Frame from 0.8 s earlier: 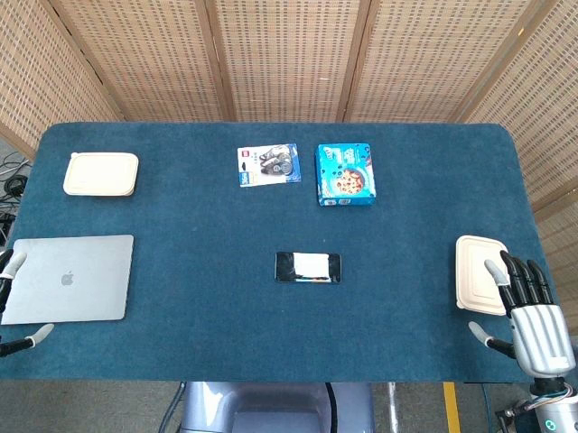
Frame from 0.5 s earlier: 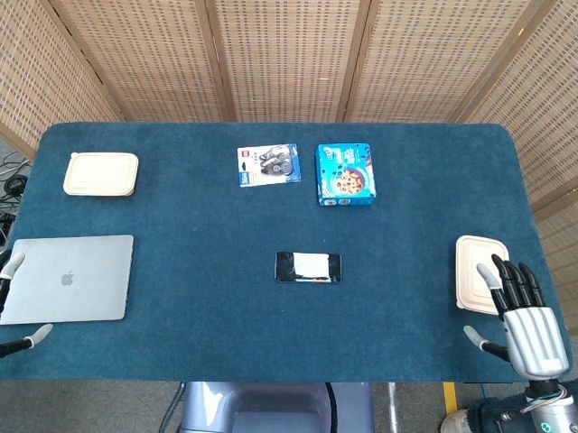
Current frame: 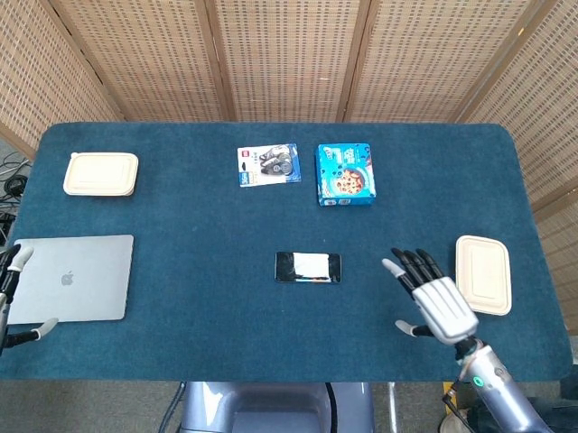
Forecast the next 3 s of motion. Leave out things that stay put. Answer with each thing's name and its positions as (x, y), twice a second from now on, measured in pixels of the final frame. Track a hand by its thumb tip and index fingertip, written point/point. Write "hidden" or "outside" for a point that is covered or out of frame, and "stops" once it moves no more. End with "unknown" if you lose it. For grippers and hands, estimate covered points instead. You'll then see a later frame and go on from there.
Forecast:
smartphone with teal back: (308, 267) (308, 267) (308, 267) (309, 268) (303, 269) (293, 267) (291, 265)
left robot hand: (57, 319)/(32, 248) (53, 311)/(26, 241) (46, 306)/(16, 237) (44, 304)/(13, 236) (45, 305)/(14, 236) stops
right robot hand: (396, 323)/(383, 261) (322, 292)/(308, 242) (293, 287)/(282, 243) (288, 286)/(281, 246) (284, 287)/(276, 246) (279, 286)/(269, 246) (291, 281)/(283, 242)

